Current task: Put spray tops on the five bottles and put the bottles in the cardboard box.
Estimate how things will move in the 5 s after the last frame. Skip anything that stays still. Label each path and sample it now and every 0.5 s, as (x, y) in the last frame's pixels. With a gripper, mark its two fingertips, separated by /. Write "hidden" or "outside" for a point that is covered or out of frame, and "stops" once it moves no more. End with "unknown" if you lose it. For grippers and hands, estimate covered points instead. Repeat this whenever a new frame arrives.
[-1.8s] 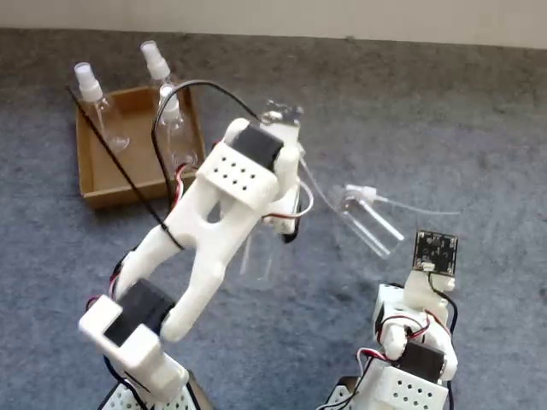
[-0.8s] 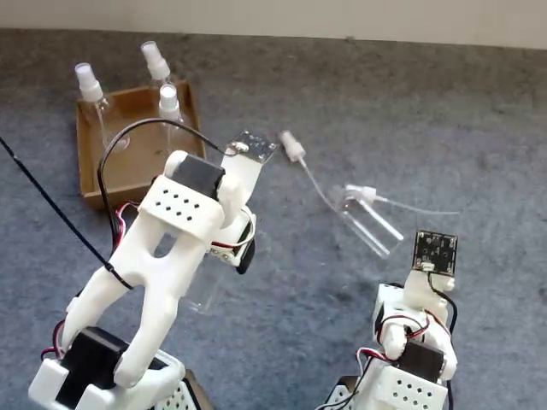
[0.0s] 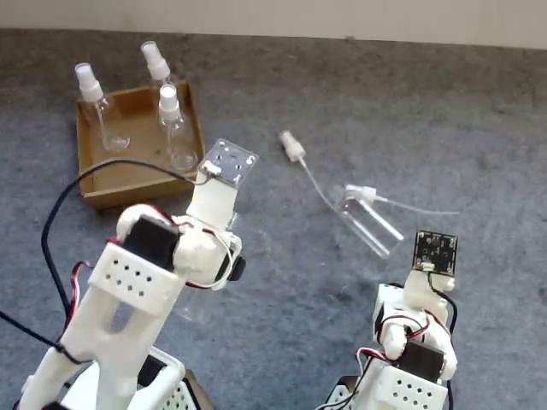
clear plastic bottle: (208, 269) hidden (198, 268) (204, 268) (205, 268) (207, 266) (209, 265) (204, 243) (204, 228) stops
left gripper: (193, 261)/(234, 279) (175, 246)/(208, 267) (187, 260)/(217, 284) (189, 259)/(226, 284) (190, 263)/(226, 290) (195, 260)/(222, 286) (198, 257)/(225, 284) (193, 231)/(235, 249) (193, 209)/(240, 225) (190, 208)/(240, 220) (190, 213)/(240, 225)
right gripper: (387, 287)/(396, 284) (387, 287)/(396, 284) (387, 287)/(396, 284) (387, 287)/(396, 284) (387, 287)/(396, 284) (387, 287)/(396, 284) (387, 287)/(396, 284) (387, 287)/(396, 284) (381, 285)/(390, 283) (385, 272)/(393, 268) (402, 248)/(412, 245)

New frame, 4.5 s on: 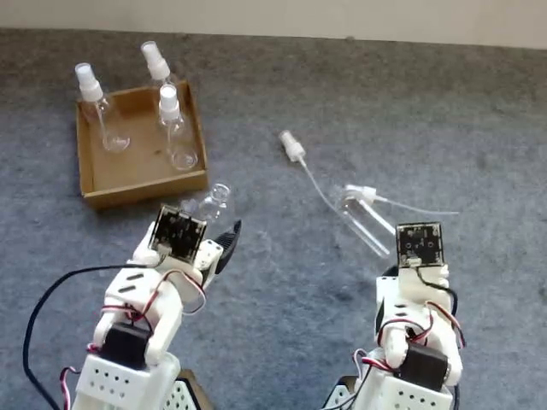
clear plastic bottle: (207, 223) (207, 227) (197, 217) (195, 214) (195, 214) (195, 214) (195, 214) (195, 214) (215, 223) (251, 241) (266, 255)
white spray top with tube: (389, 201) (389, 201) (389, 201) (389, 201) hidden hidden hidden hidden hidden (394, 184) (367, 177)
clear plastic bottle: (367, 221) (367, 221) (367, 221) (367, 221) (364, 224) (360, 227) (356, 231) (356, 235) (357, 237) (359, 236) hidden
left gripper: (190, 208)/(240, 220) (190, 213)/(240, 225) (179, 203)/(231, 211) (176, 200)/(229, 207) (176, 200)/(229, 207) (176, 200)/(229, 207) (176, 200)/(229, 207) (176, 200)/(229, 207) (197, 208)/(248, 219) (233, 224)/(282, 244) (247, 236)/(295, 262)
right gripper: (385, 272)/(393, 268) (402, 248)/(412, 245) (387, 228)/(407, 219) (376, 195)/(400, 181) (369, 193)/(393, 177) (362, 200)/(385, 182) (355, 207)/(378, 186) (352, 212)/(370, 193) (363, 196)/(378, 183) (369, 169)/(389, 159) (344, 169)/(371, 159)

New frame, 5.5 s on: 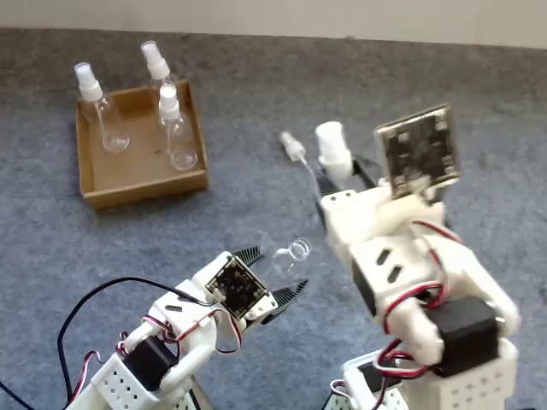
clear plastic bottle: (280, 269) (286, 280) (286, 274) (286, 271) (289, 266) (290, 261) (289, 255) (291, 254) (251, 222) (216, 198) (187, 184)
white spray top with tube: (340, 171) (323, 180) (341, 173) (353, 167) (353, 161) (344, 165) (315, 190) (302, 220) (255, 187) (209, 163) (165, 150)
left gripper: (261, 249)/(308, 279) (273, 261)/(317, 294) (270, 259)/(318, 284) (268, 256)/(317, 278) (271, 250)/(324, 272) (273, 244)/(327, 266) (273, 235)/(323, 264) (274, 231)/(321, 266) (231, 208)/(286, 220) (191, 190)/(250, 184) (157, 181)/(212, 161)
right gripper: (319, 168)/(353, 158) (300, 170)/(332, 162) (323, 157)/(357, 158) (339, 148)/(375, 154) (341, 141)/(378, 148) (331, 147)/(366, 152) (301, 180)/(335, 181) (279, 219)/(320, 200) (296, 217)/(329, 204) (293, 222)/(315, 215) (260, 237)/(266, 234)

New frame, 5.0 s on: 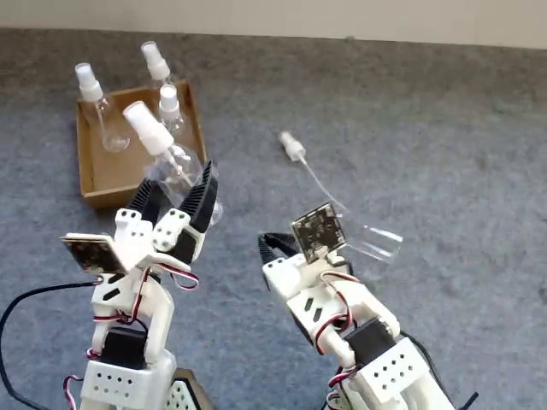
clear plastic bottle: (187, 184) (204, 188) (231, 200) (246, 209) (245, 206) (177, 193) (147, 172) (117, 151) (112, 144) (118, 156) (101, 149)
white spray top with tube: (165, 150) (172, 153) (204, 162) (211, 181) (208, 184) (154, 171) (124, 148) (94, 125) (97, 114) (106, 128) (84, 124)
left gripper: (157, 181)/(212, 161) (174, 185)/(224, 165) (201, 193)/(255, 178) (215, 201)/(270, 190) (206, 198)/(263, 193) (142, 189)/(201, 176) (116, 166)/(170, 155) (89, 143)/(138, 134) (89, 133)/(132, 127) (96, 142)/(137, 136) (79, 143)/(118, 132)
right gripper: (260, 237)/(266, 234) (243, 246)/(249, 243) (242, 247)/(248, 244) (259, 232)/(266, 229) (266, 231)/(273, 228) stops

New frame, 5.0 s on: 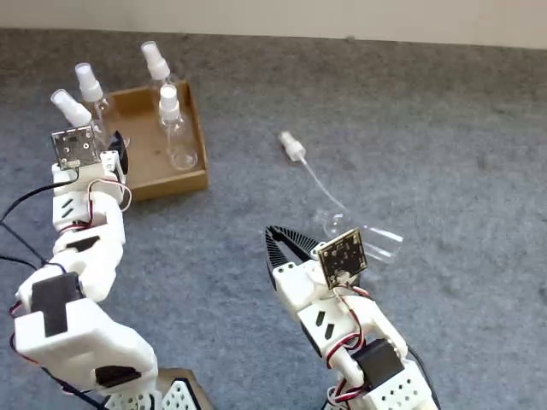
left gripper: (79, 143)/(118, 132) (80, 146)/(119, 133) (81, 148)/(121, 135) (82, 151)/(125, 138) (81, 153)/(141, 147) (79, 155)/(151, 154) (71, 166)/(154, 168) (65, 213)/(172, 225) (95, 248)/(225, 263) (162, 255)/(276, 267) (229, 266)/(312, 278)
right gripper: (266, 229)/(273, 226) (266, 229)/(273, 226) (266, 229)/(273, 226) (266, 229)/(273, 226) (266, 229)/(273, 226) (266, 229)/(273, 226) (272, 229)/(278, 226) (318, 225)/(325, 223) (339, 257)/(345, 254) (356, 279)/(363, 276) (385, 289)/(393, 287)

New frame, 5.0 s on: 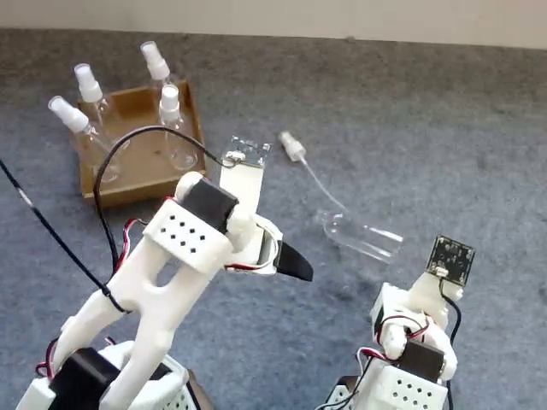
clear plastic bottle: (360, 236) (360, 236) (360, 236) (360, 236) (360, 236) (360, 236) (358, 237) (355, 243) (349, 257) (351, 254) (353, 251)
left gripper: (229, 266)/(312, 278) (238, 259)/(325, 271) (275, 248)/(350, 255) (301, 224)/(367, 229) (320, 210)/(381, 213) (320, 209)/(381, 212) (320, 211)/(368, 215) (319, 216)/(352, 220) (318, 225)/(332, 229) (299, 218)/(311, 222) (284, 213)/(295, 216)
right gripper: (385, 289)/(393, 287) (396, 296)/(403, 294) (423, 321)/(430, 323) stops

